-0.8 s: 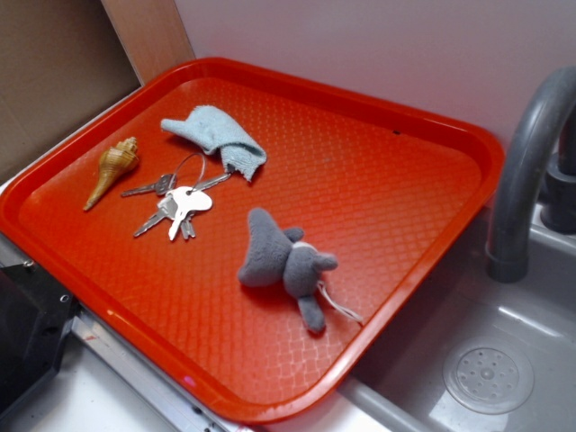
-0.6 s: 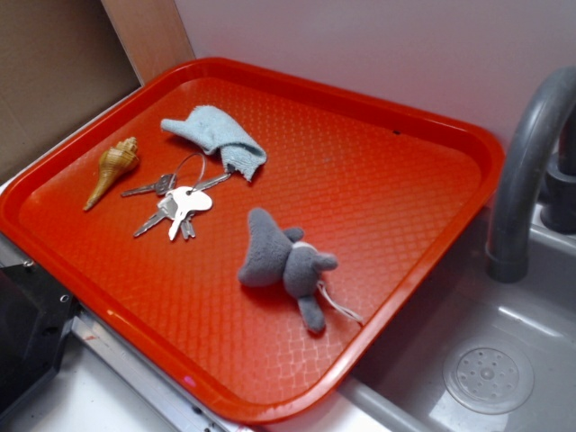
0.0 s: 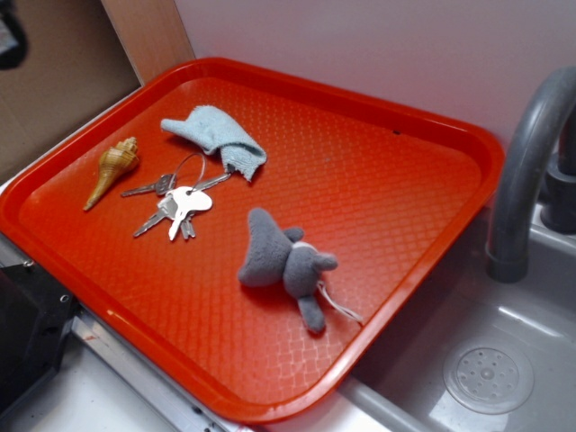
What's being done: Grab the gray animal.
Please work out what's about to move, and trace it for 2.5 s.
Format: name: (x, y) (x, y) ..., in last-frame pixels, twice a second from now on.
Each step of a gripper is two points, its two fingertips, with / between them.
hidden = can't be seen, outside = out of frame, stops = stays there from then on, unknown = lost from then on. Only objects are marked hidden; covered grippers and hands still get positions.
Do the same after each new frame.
gray plush animal: (284, 262) (284, 262) (282, 255) (280, 236) (277, 218) (275, 203)
robot's right gripper: (26, 15)/(38, 42) (210, 93)/(201, 143) (283, 185)/(268, 242) (295, 228)/(278, 290) (293, 262)/(280, 322) (256, 211)/(258, 254)

